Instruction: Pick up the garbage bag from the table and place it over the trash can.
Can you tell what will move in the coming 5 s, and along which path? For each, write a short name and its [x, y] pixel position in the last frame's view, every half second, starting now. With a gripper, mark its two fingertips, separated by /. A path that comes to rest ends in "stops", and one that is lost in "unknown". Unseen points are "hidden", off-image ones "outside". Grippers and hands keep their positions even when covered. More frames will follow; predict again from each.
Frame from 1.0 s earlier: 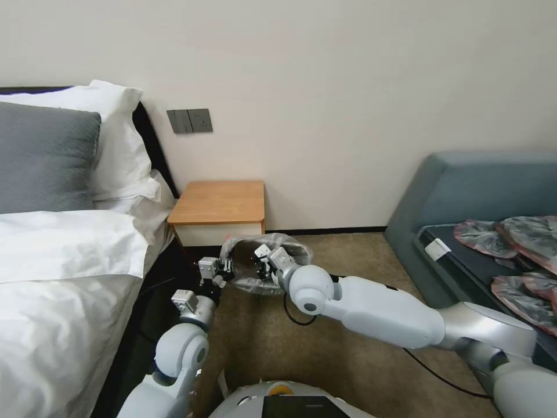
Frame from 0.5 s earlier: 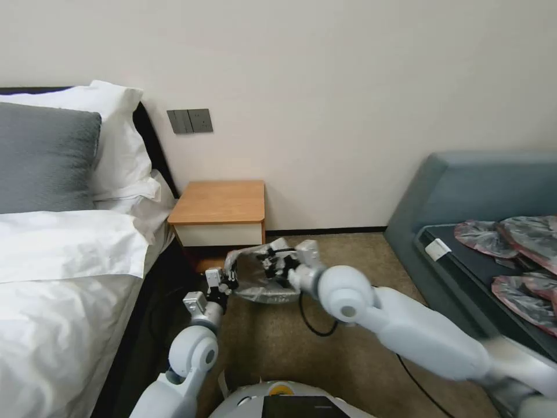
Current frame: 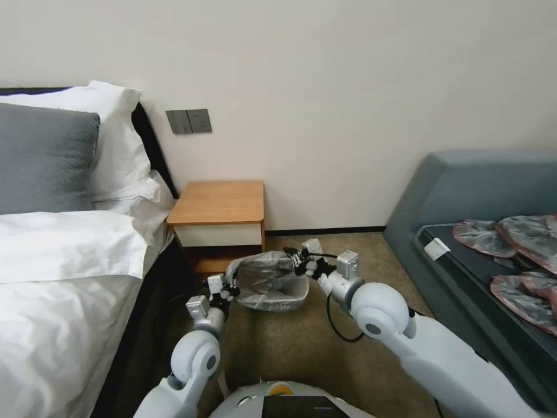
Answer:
translucent gray garbage bag: [267, 280] [260, 283] [260, 290] [267, 298] [273, 307] [275, 308] [273, 303] stops
light green trash can: [269, 287] [263, 290] [263, 296] [269, 304] [274, 312] [276, 313] [273, 309] stops
robot's left gripper: [235, 271]/[236, 271] [227, 272]/[228, 272] [227, 279]/[228, 278] [240, 295]/[241, 295] [244, 301]/[245, 300] [244, 303]/[246, 303] [233, 298]/[249, 295] [217, 287]/[244, 282] [211, 264]/[242, 268] [171, 269]/[208, 269] [162, 293]/[201, 289]
robot's right gripper: [284, 248]/[284, 248] [299, 241]/[299, 241] [320, 248]/[312, 250] [347, 251]/[320, 255] [357, 252]/[321, 257] [355, 255]/[320, 259] [353, 258]/[318, 262] [358, 261]/[323, 263] [372, 270]/[336, 270] [382, 280]/[343, 279] [382, 282]/[343, 281]

